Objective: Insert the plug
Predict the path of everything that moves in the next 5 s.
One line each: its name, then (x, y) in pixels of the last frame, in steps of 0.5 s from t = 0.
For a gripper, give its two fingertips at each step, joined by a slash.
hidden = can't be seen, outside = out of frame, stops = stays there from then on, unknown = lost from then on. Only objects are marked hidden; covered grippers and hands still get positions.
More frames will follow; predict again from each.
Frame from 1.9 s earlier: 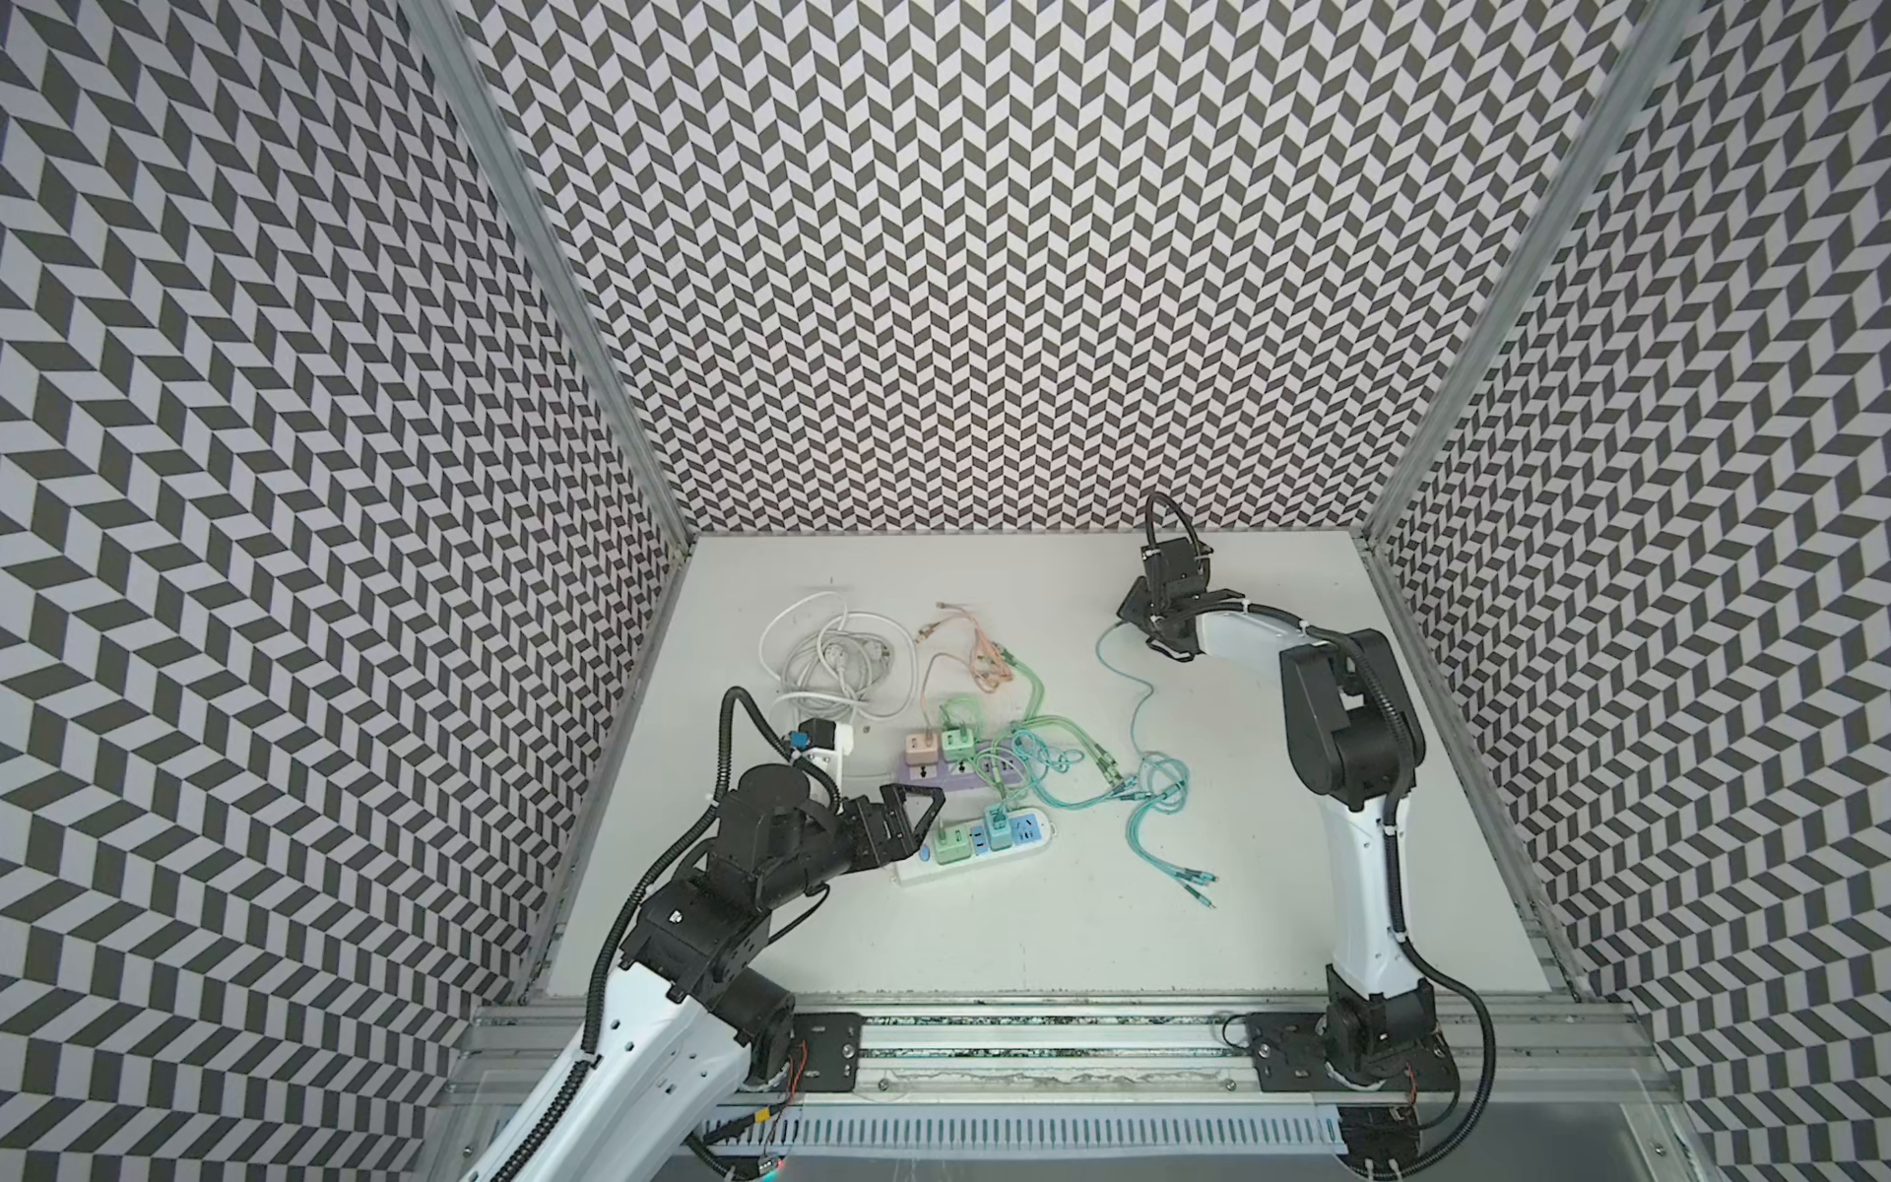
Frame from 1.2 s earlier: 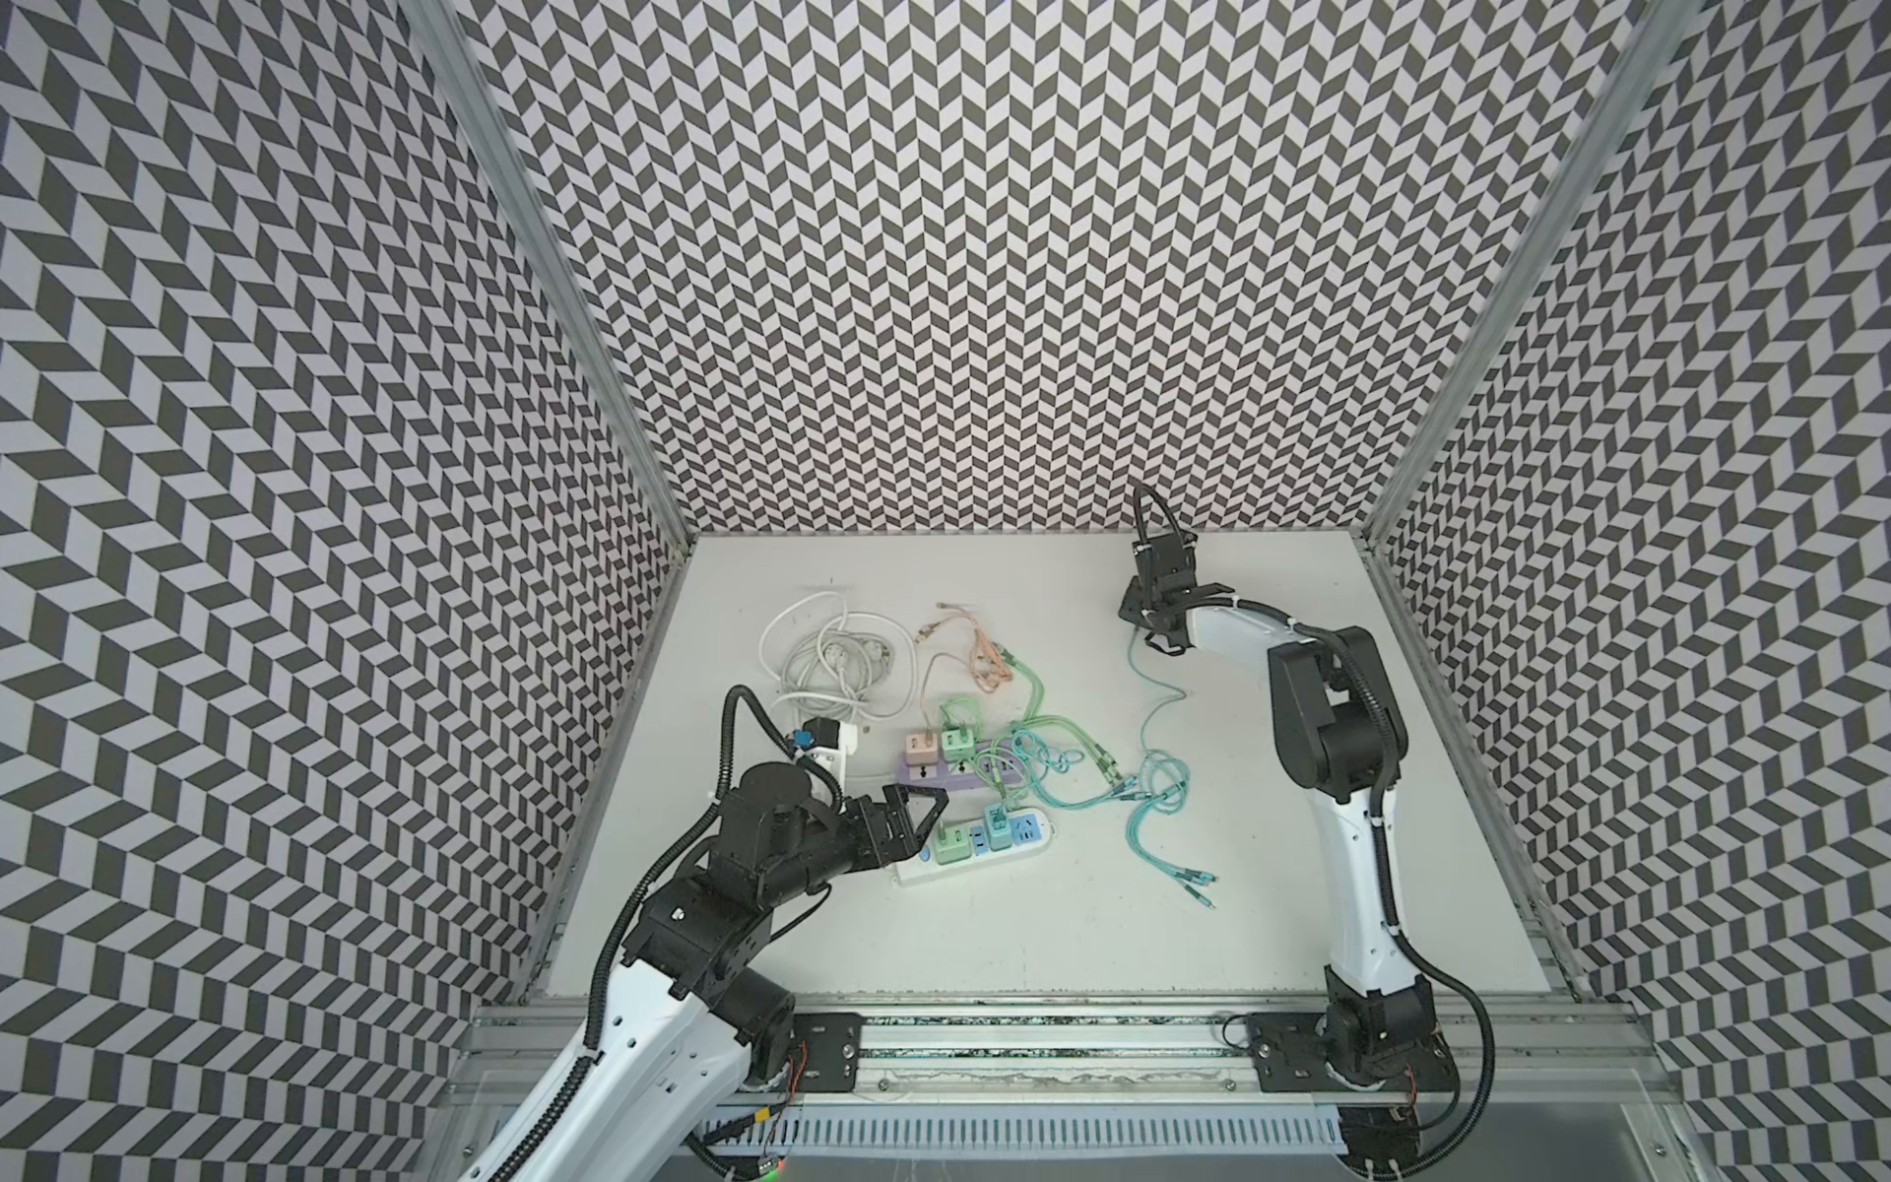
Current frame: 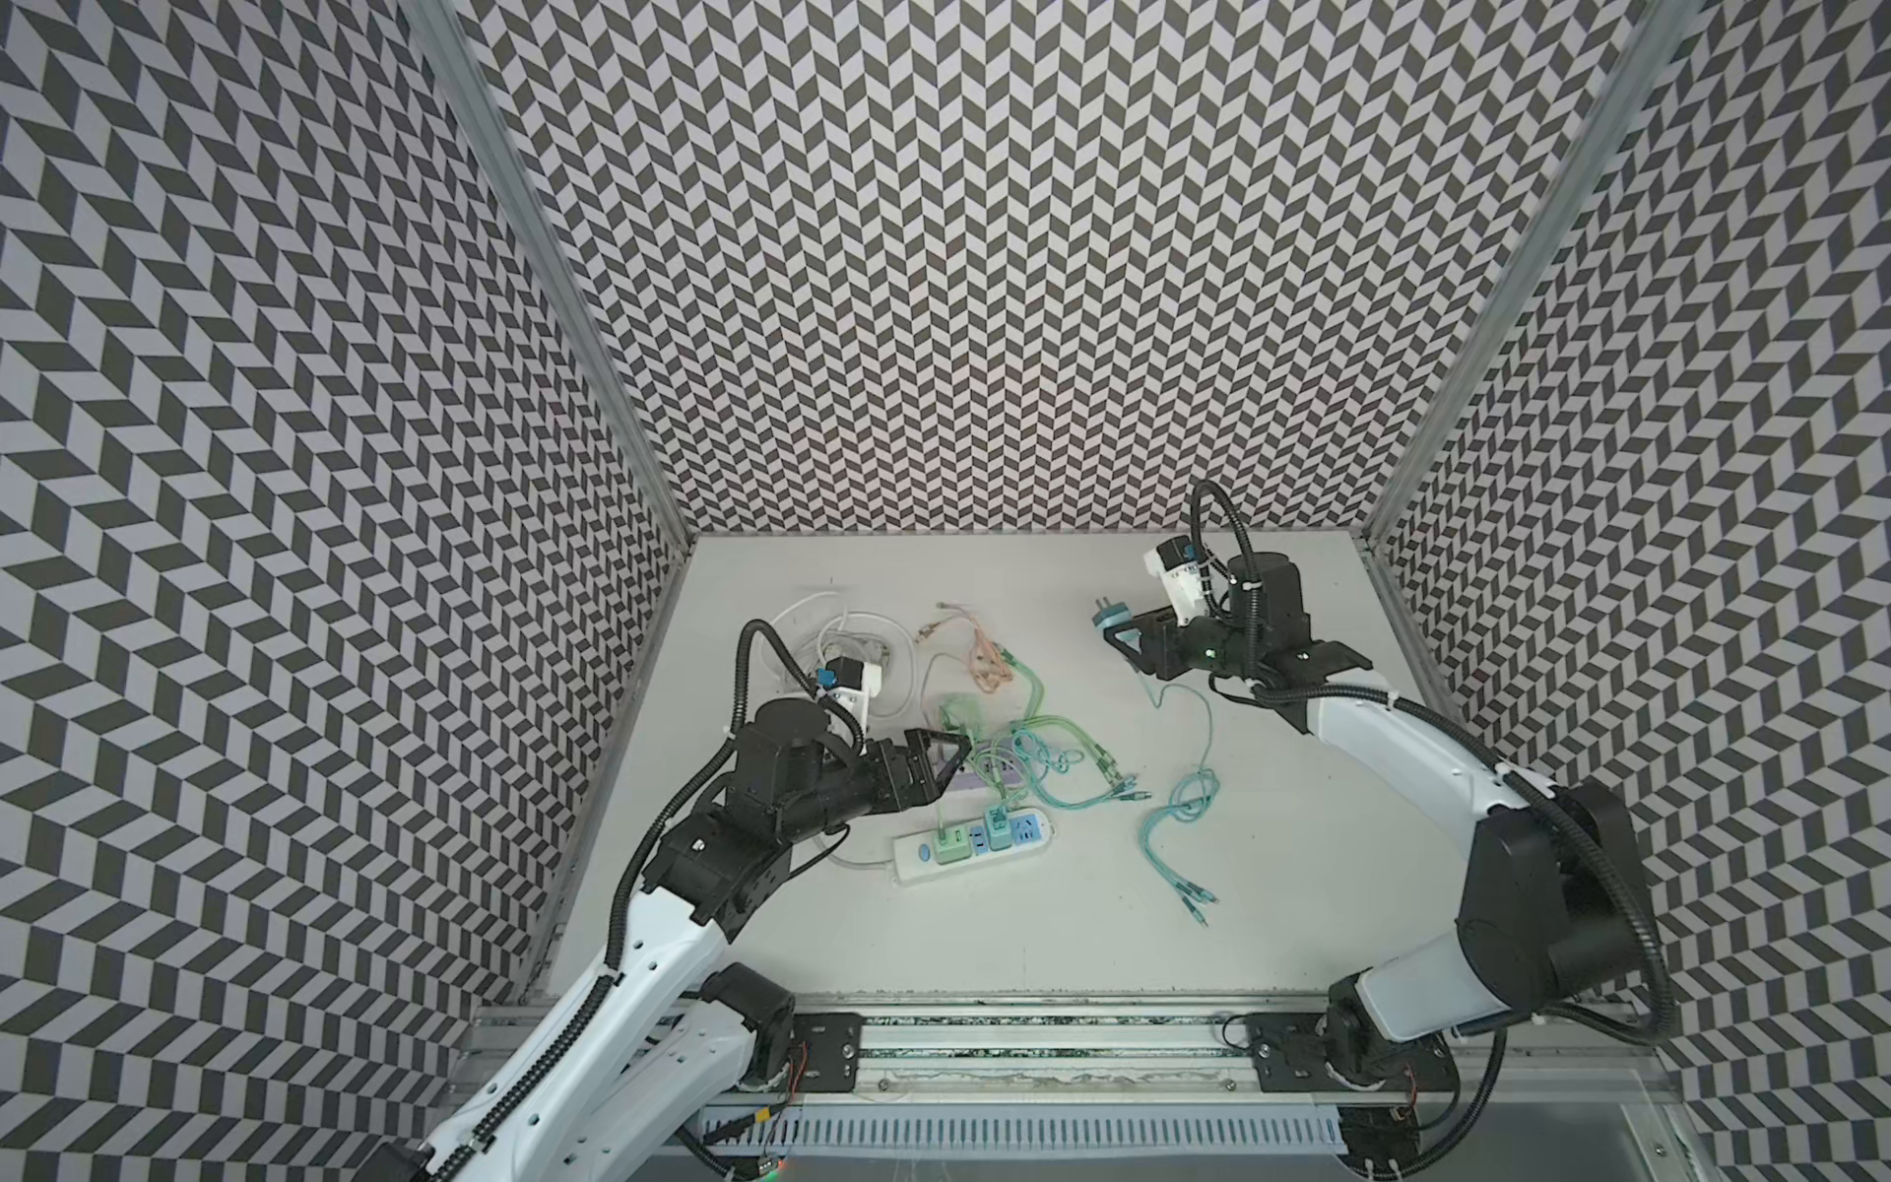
teal charger plug: (1114, 621) (1041, 688) (1026, 704) (1011, 720) (1008, 723) (1010, 722) (1008, 712) (1015, 692) (1031, 694) (1029, 710) (1028, 720)
left gripper: (969, 739)/(942, 792) (999, 713)/(965, 759) (1003, 718)/(976, 755) (1007, 723)/(987, 752) (1007, 721)/(994, 740) (1005, 715)/(997, 732) (1001, 703)/(995, 721) (1004, 688)/(1001, 703) (1019, 691)/(1016, 709) (1017, 707)/(1014, 725) (1016, 717)/(1013, 734)
right gripper: (1108, 638)/(1123, 621) (1038, 709)/(1056, 681) (1020, 726)/(1038, 695) (1003, 743)/(1021, 709) (1012, 755)/(1031, 709) (1036, 764)/(1058, 709) (1074, 789)/(1086, 738) (1086, 801)/(1082, 759) (1063, 784)/(1058, 744) (1051, 753)/(1052, 714) (1036, 732)/(1041, 700)

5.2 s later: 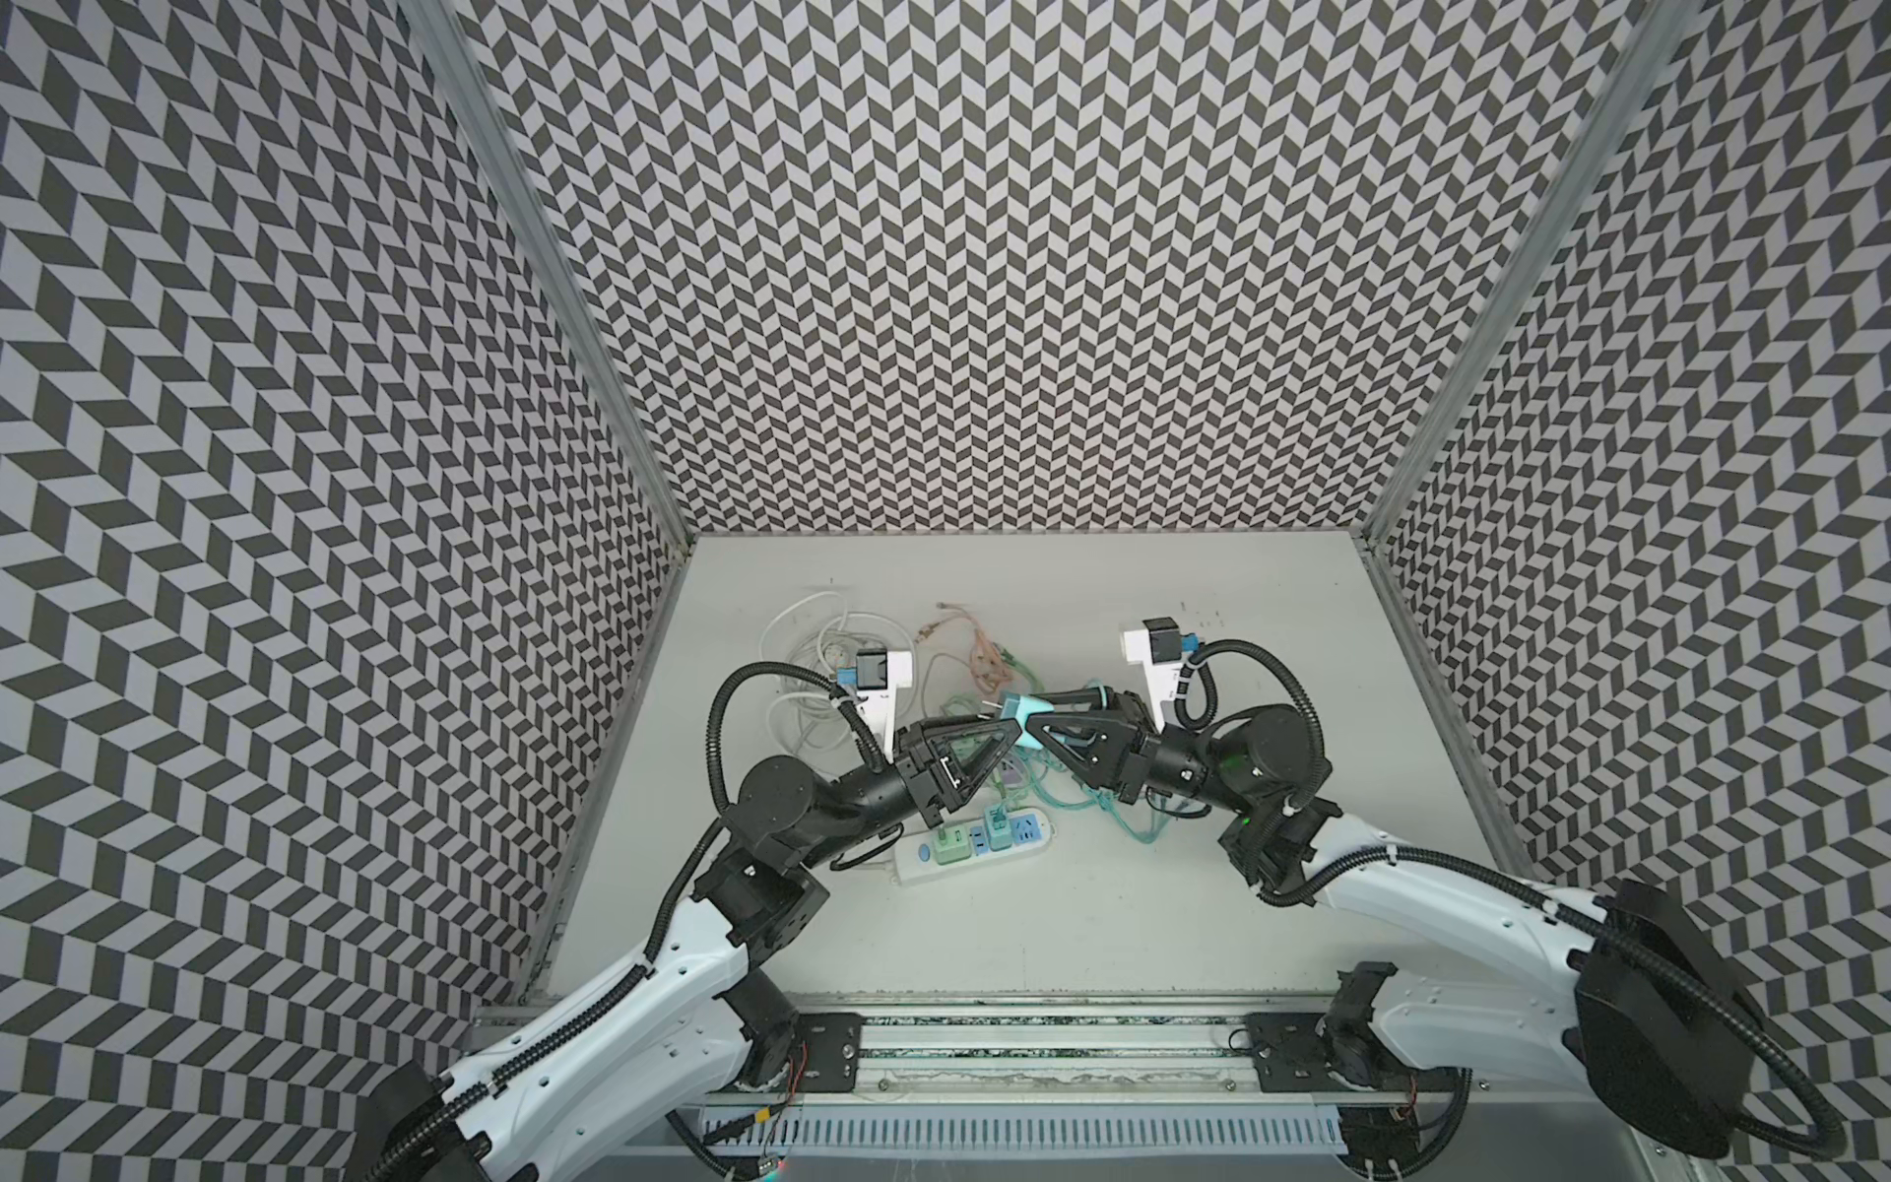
teal charger plug: (1028, 721) (1031, 724) (1052, 660) (1070, 666) hidden hidden hidden hidden hidden hidden hidden
left gripper: (1016, 718)/(1013, 736) (999, 724)/(1011, 745) (977, 751)/(984, 764) (942, 778)/(947, 792) (925, 801)/(932, 818) (915, 823)/(923, 843) (904, 845)/(913, 869) stops
right gripper: (1028, 727)/(1034, 700) (1034, 724)/(1043, 703) (1051, 665)/(1064, 642) (1067, 677)/(1081, 655) (1062, 722)/(1074, 701) (1053, 772)/(1062, 749) (1043, 821)/(1049, 798) (1029, 827)/(1035, 806) (1025, 837)/(1031, 815) stops

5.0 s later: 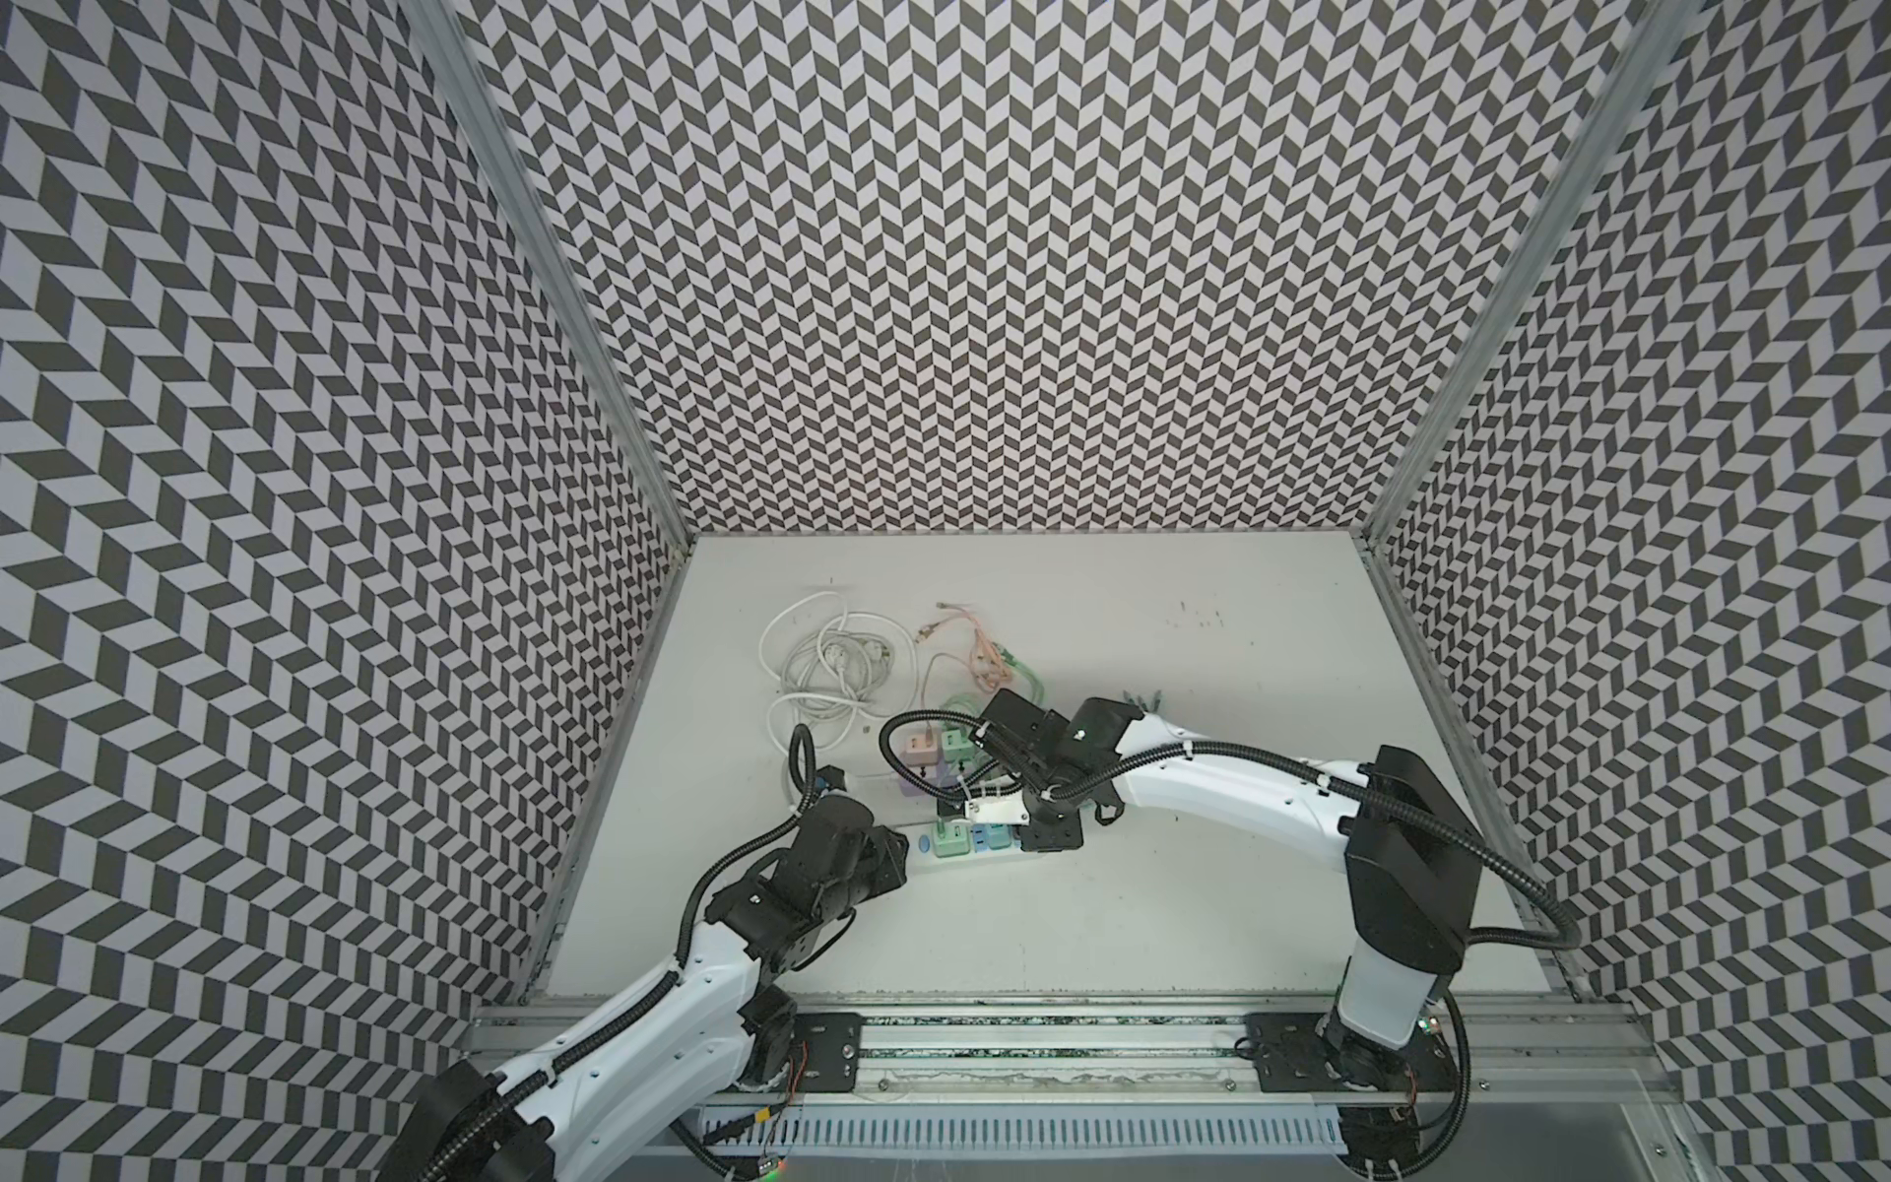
left gripper: (898, 836)/(907, 860) (898, 836)/(907, 860) (898, 835)/(905, 858) (897, 833)/(904, 857) (895, 833)/(904, 857) (895, 833)/(904, 857) (895, 833)/(904, 857) (897, 826)/(904, 850) (898, 809)/(904, 831) (900, 788)/(906, 807) (903, 775)/(909, 792)

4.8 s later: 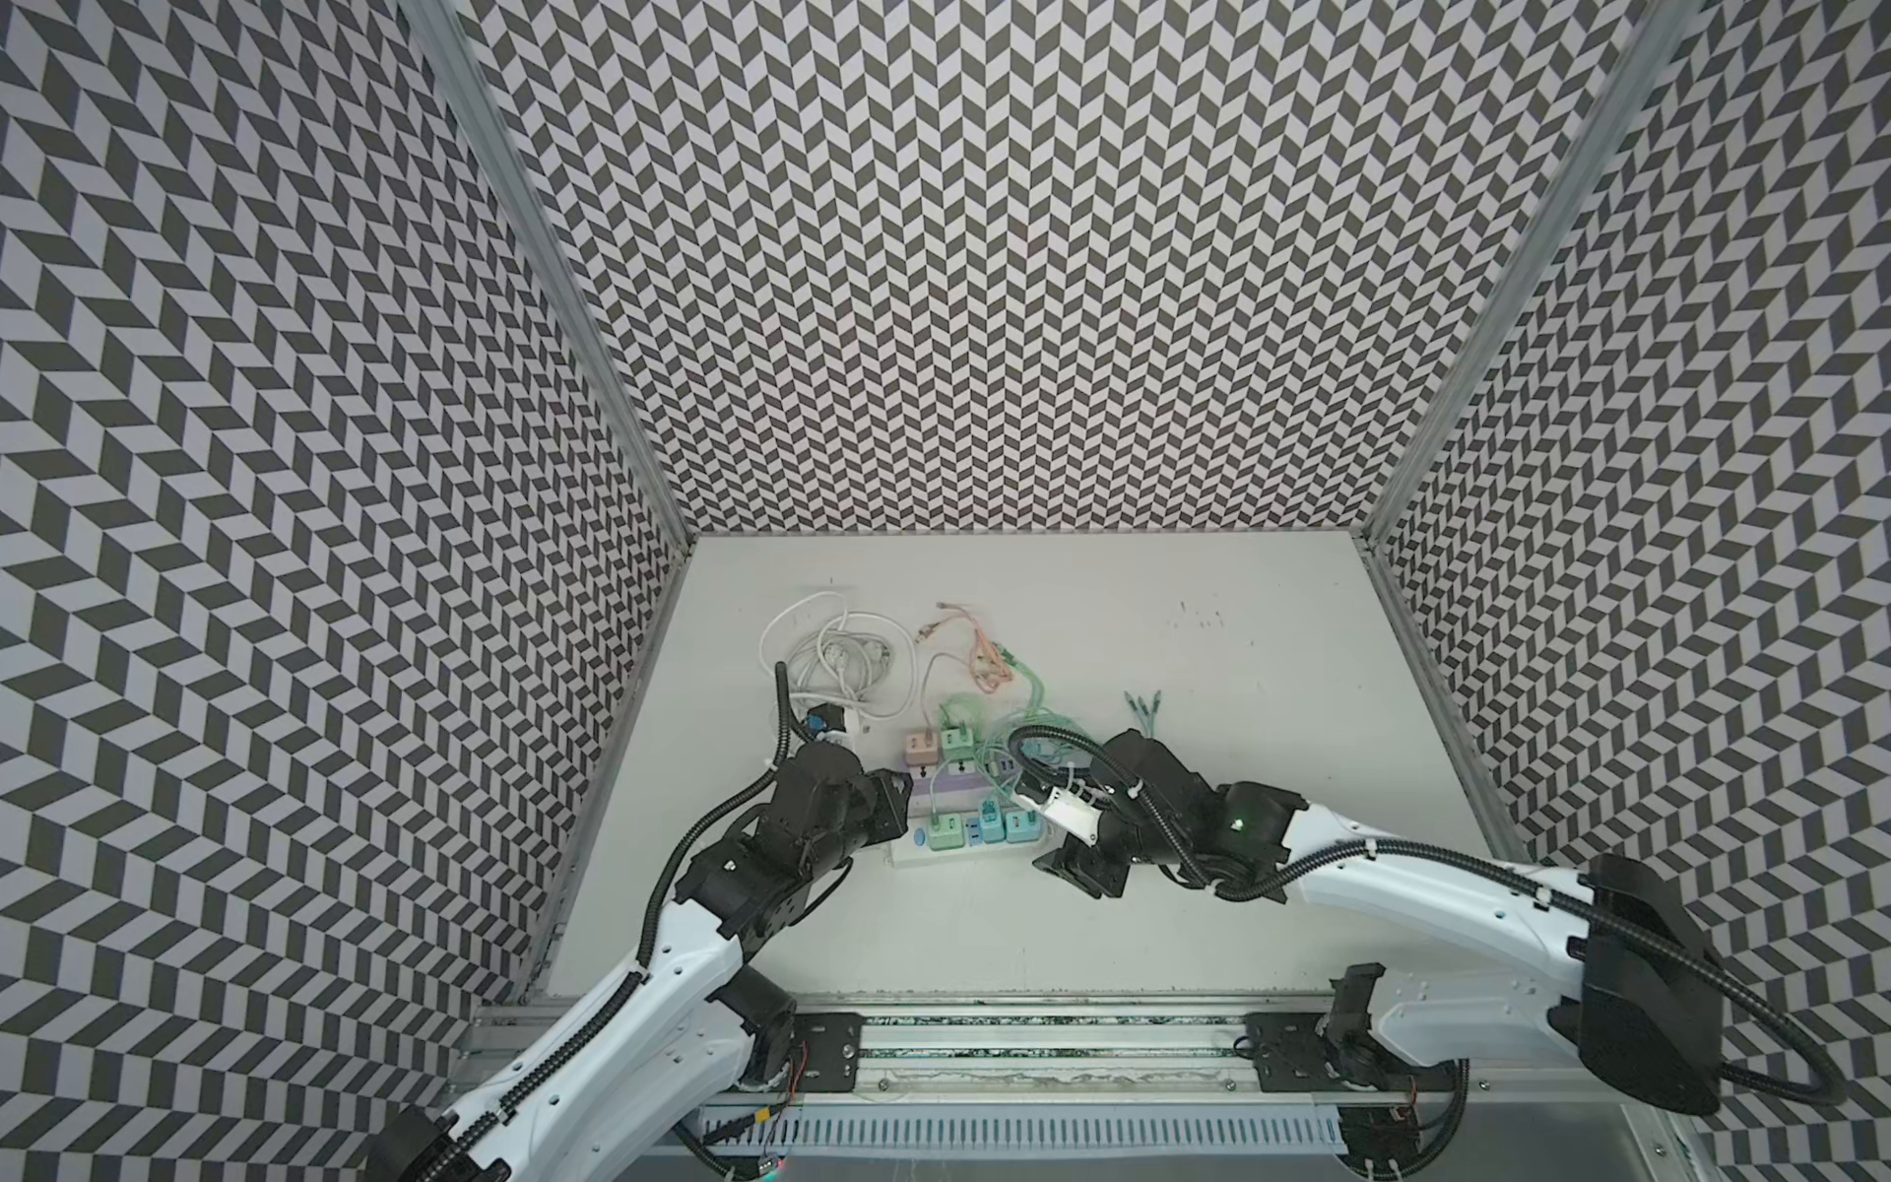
right gripper: (1031, 863)/(1052, 830) (984, 887)/(1012, 853) (975, 907)/(972, 860) (940, 889)/(954, 854) (928, 866)/(949, 836) (940, 851)/(960, 827) (937, 848)/(957, 824) (941, 849)/(959, 824) (936, 857)/(952, 829) (949, 889)/(941, 849) (995, 882)/(973, 825)

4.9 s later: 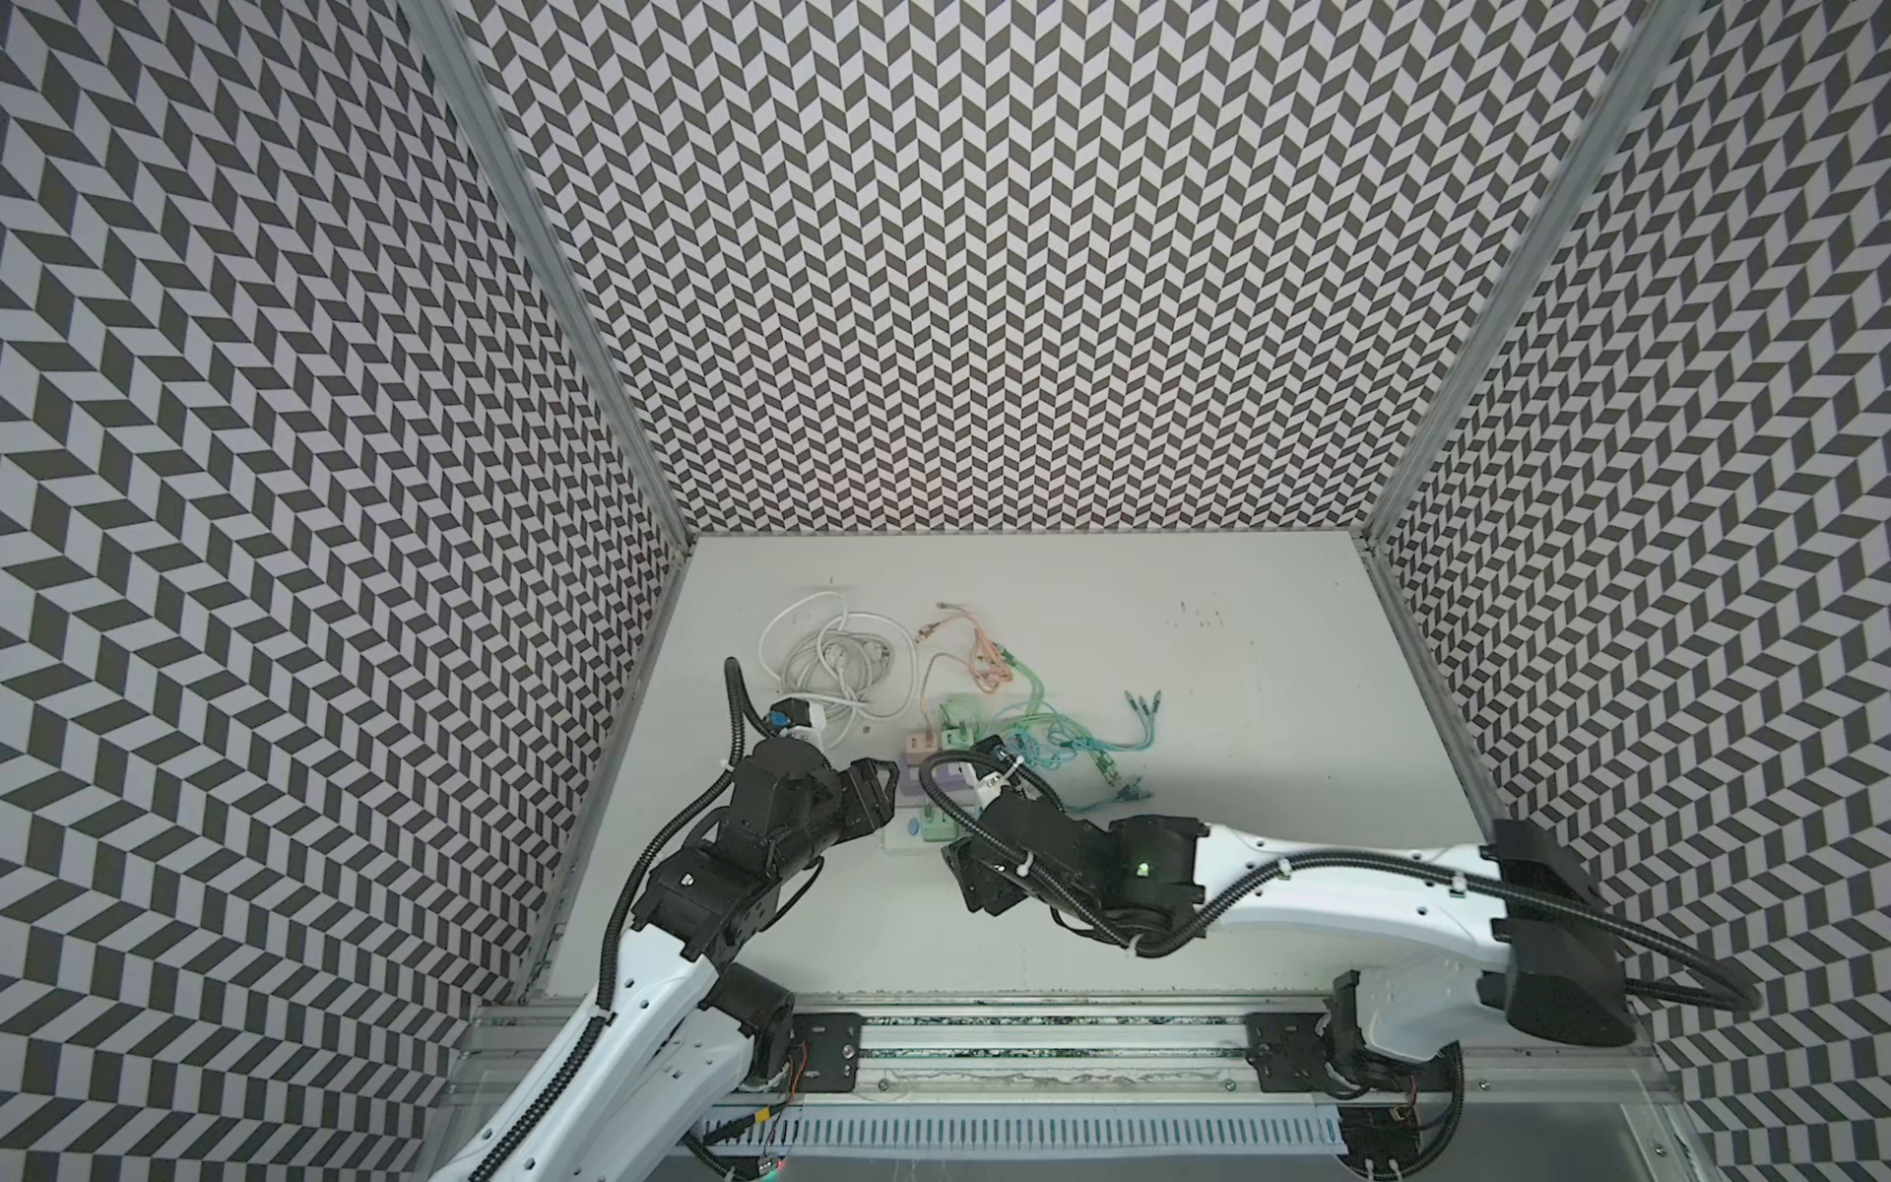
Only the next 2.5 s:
left gripper: (889, 759)/(898, 777) (863, 703)/(880, 759) (801, 715)/(833, 771) (747, 695)/(800, 712) (732, 680)/(797, 674) (756, 677)/(821, 671)
right gripper: (969, 907)/(949, 854) (1096, 783)/(1070, 709) (1188, 745)/(1188, 677) (1221, 734)/(1230, 671) stops

